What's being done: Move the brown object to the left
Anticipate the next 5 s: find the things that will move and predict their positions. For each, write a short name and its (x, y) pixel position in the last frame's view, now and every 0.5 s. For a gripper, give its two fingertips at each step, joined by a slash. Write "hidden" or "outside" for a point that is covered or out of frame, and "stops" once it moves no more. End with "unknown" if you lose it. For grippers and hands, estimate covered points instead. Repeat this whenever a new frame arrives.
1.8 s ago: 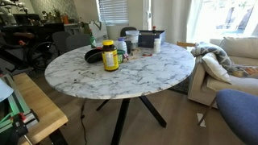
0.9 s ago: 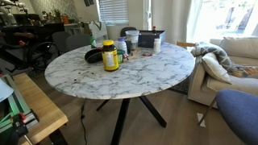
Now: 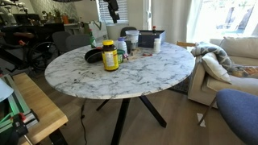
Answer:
gripper: (118, 20)/(116, 23) (127, 32)/(122, 30) (138, 39)/(131, 34) (143, 39)/(134, 35) (143, 47)/(133, 44) (141, 50)/(131, 46) (141, 48)/(131, 45) (139, 47)/(129, 43) (135, 45)/(125, 41) (138, 47)/(129, 43) (141, 48)/(131, 45)

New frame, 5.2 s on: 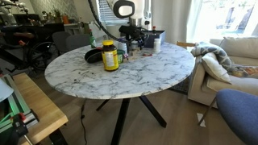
small brown wooden block: (135, 52) (135, 52) (135, 53) (134, 53) (147, 45) (145, 18) (121, 10) (105, 16) (100, 20) (95, 24) (98, 28)
gripper: (140, 50)/(130, 46) (139, 55)/(129, 51) (138, 55)/(133, 53) (135, 54)/(133, 53) (148, 50)/(146, 49) (147, 17)/(145, 17) (122, 7)/(119, 7) (105, 17)/(103, 17) (101, 17)/(99, 18) (97, 25)/(95, 25) (99, 29)/(97, 29)

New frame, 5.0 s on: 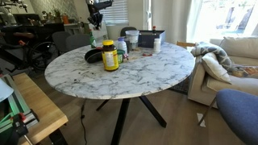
small brown wooden block: (98, 28) (99, 31) (102, 37) (105, 37) (106, 37) (104, 37) (103, 38) (105, 39) (105, 40) hidden hidden
gripper: (99, 29)/(97, 29) (99, 31)/(98, 32) (105, 40)/(104, 41) (107, 41)/(107, 42) (106, 39)/(106, 39) (104, 38)/(104, 39) (102, 41)/(102, 41) (105, 42)/(104, 43) stops

